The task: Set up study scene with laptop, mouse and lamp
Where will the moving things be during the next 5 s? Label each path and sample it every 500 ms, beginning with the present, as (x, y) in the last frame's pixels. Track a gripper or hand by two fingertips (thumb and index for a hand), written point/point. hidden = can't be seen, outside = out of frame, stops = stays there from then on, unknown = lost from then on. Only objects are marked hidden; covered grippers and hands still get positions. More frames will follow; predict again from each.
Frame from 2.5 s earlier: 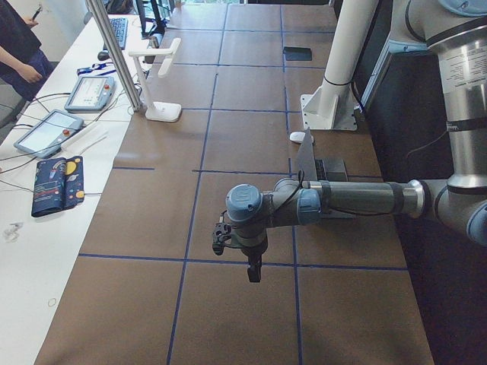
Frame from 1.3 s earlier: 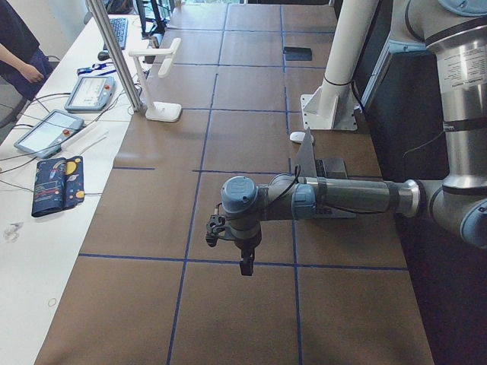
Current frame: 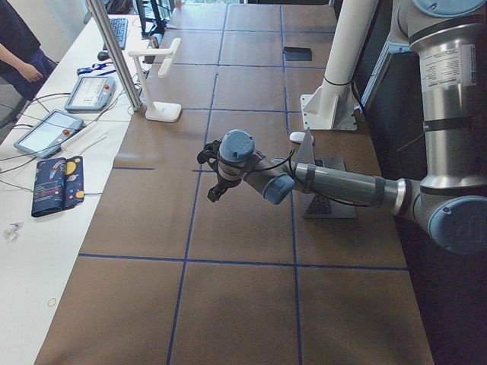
robot's left gripper: (217, 199)/(235, 182) (243, 174)/(263, 161) (273, 148)/(294, 139) (289, 149)/(311, 141) (299, 146)/(320, 139) (302, 145)/(324, 137) (303, 154)/(325, 146) (303, 158)/(324, 149) (303, 156)/(320, 149) (307, 155)/(312, 153) (303, 150)/(305, 149)

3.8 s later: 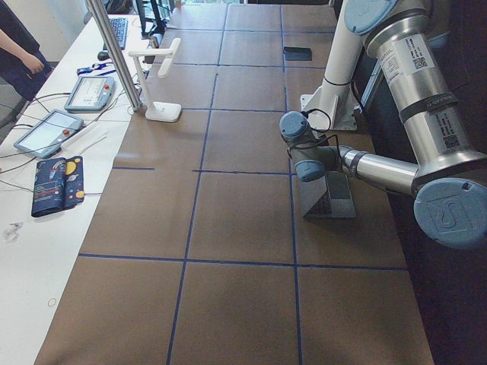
grey laptop: (324, 181) (326, 180) (327, 180) (329, 179) (307, 175) (285, 171) (264, 163) (241, 147) (223, 131) (215, 121) (212, 121)
robot's left gripper: (302, 157)/(322, 149) (308, 155)/(313, 152) (305, 152)/(308, 151) (295, 146)/(297, 145) (280, 139)/(281, 139) (257, 137)/(258, 137) (238, 122)/(239, 122) (217, 99)/(218, 99) (202, 87)/(203, 87) (196, 80)/(197, 80) (194, 82)/(196, 82)

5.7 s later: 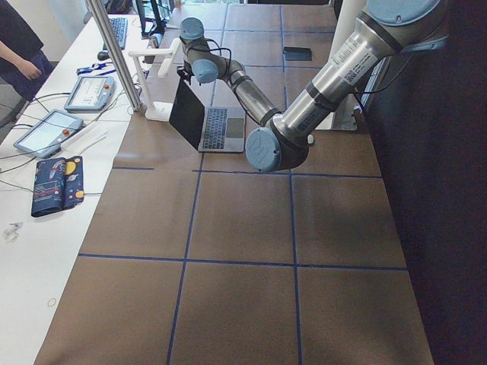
human hand on the left: (41, 71)/(38, 77) (37, 67)/(34, 72) (33, 62)/(31, 68) (32, 56)/(31, 62) (34, 49)/(33, 55) (36, 43)/(34, 48) (41, 42)/(39, 47) stops
robot's left gripper: (191, 84)/(200, 85) (196, 106)/(212, 106) (197, 153)/(218, 147) (195, 204)/(213, 187) (219, 244)/(226, 218) (223, 244)/(228, 217) (222, 243)/(227, 216) (222, 240)/(227, 214) stops
robot's right gripper: (259, 6)/(256, 0) (259, 6)/(256, 0) (258, 6)/(255, 0) (255, 9)/(253, 4) (256, 17)/(256, 13) (267, 35)/(269, 29) (279, 48)/(280, 42) (286, 52)/(287, 46) stops

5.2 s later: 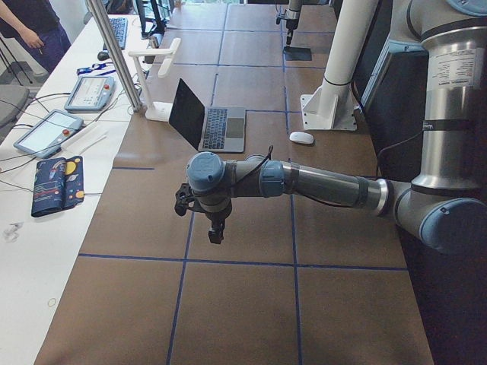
black mouse pad: (298, 54) (298, 54) (298, 53) (288, 58) (274, 64) (254, 78) (240, 87) (231, 92) (225, 95) stops
robot's left gripper: (221, 237)/(227, 211) (221, 238)/(227, 211) (224, 238)/(230, 211) (225, 237)/(230, 210) (224, 236)/(230, 209) (224, 235)/(230, 208) (225, 236)/(231, 209) (224, 232)/(230, 206) (220, 199)/(226, 174) (230, 164)/(241, 144) (250, 147)/(259, 129)
robot's right gripper: (288, 51)/(288, 48) (287, 52)/(288, 50) (287, 51)/(287, 51) (282, 51)/(282, 51) (266, 57)/(266, 57) (243, 70)/(243, 70) (226, 83)/(226, 83) (217, 85)/(217, 84) (212, 80)/(216, 75) (217, 55)/(219, 48) (231, 25)/(228, 18)

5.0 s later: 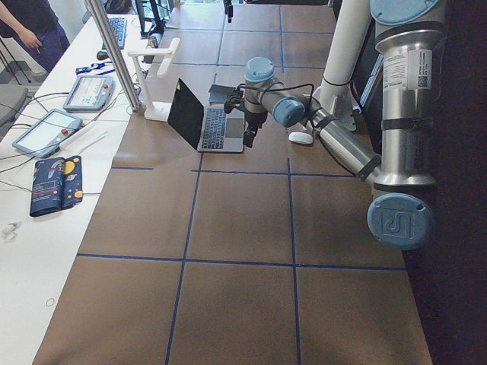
white computer mouse: (301, 138) (301, 138) (301, 138) (301, 138) (301, 138) (298, 134) (289, 123) (280, 112) (259, 99) (239, 87) (231, 87)
robot's left gripper: (250, 147)/(259, 129) (274, 138)/(280, 123) (295, 137)/(301, 123) (301, 142)/(305, 129) (302, 145)/(305, 132) (302, 144)/(304, 136) (299, 139)/(301, 130) (281, 120)/(284, 111) (259, 105)/(261, 97) (241, 94)/(243, 86) (229, 92)/(230, 85)
robot's right gripper: (231, 25)/(228, 18) (249, 1)/outside outside stops

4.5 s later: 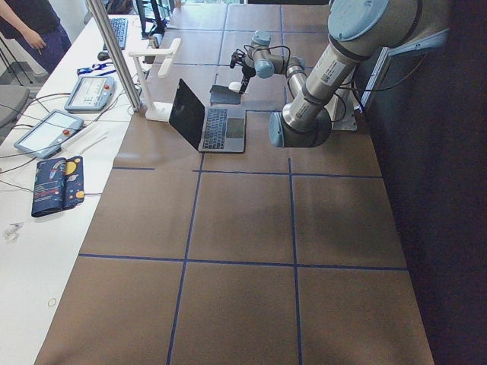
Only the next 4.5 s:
white computer mouse: (239, 87) (231, 87) (224, 87) stops
robot's left gripper: (241, 94)/(243, 86) (229, 92)/(230, 85) (223, 91)/(225, 80) (219, 92)/(223, 80) (233, 107)/(239, 95) (231, 143)/(243, 130) (223, 202)/(237, 185) (234, 256)/(242, 230) (246, 277)/(250, 248) (245, 277)/(250, 249)

